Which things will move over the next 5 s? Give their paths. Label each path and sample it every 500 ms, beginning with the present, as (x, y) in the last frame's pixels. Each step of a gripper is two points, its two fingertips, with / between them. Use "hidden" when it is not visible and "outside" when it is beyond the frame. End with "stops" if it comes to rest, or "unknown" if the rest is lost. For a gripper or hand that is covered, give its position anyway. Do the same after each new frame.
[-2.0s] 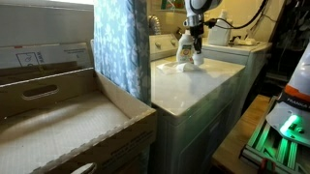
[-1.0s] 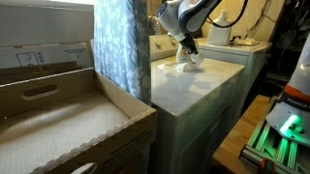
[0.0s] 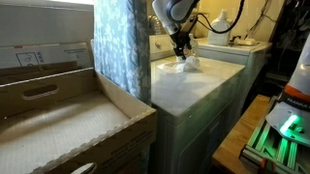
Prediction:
white bottle cap: (192, 62) (192, 62) (192, 62) (192, 62) (192, 62) (192, 62) (191, 62) (189, 62) (189, 61) (190, 60) (192, 56)
gripper: (190, 49)/(185, 58) (191, 48)/(185, 58) (198, 45)/(188, 54) (202, 44)/(190, 52) (202, 45)/(189, 52) (201, 50)/(188, 54) (195, 58)/(183, 58) (195, 63)/(183, 63) (195, 62)/(183, 62) (196, 61)/(185, 61) (199, 55)/(191, 56)

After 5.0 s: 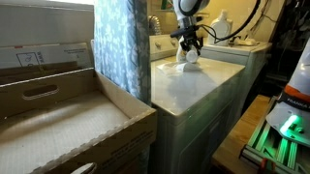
white bottle cap: (192, 56) (199, 36) (200, 20) (197, 19) (194, 18) (192, 19) (190, 22) (189, 24) (188, 26) (187, 28) (187, 29)
gripper: (199, 55)/(191, 56) (208, 31)/(199, 35) (206, 15)/(198, 20) (204, 12)/(196, 17) (200, 11)/(192, 15) (198, 10)/(190, 14) (193, 13)/(186, 16) (191, 18)/(184, 20) (192, 20)/(185, 22) (192, 24)/(185, 26) (192, 26)/(185, 27)

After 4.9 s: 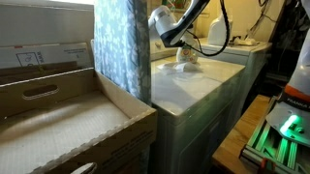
gripper: (192, 25)/(185, 27) (191, 26)/(184, 28) (191, 28)/(184, 29) (191, 28)/(184, 30) (191, 29)/(183, 30) (191, 30)/(184, 30) (192, 31)/(181, 30) (193, 26)/(182, 24) (195, 15)/(185, 13) (192, 15)/(182, 13) (191, 15)/(181, 13)

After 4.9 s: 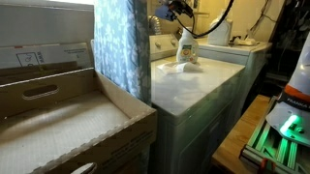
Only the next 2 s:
gripper: (192, 16)/(181, 13) (195, 5)/(182, 6) (202, 2)/(187, 4) outside/(197, 2) outside

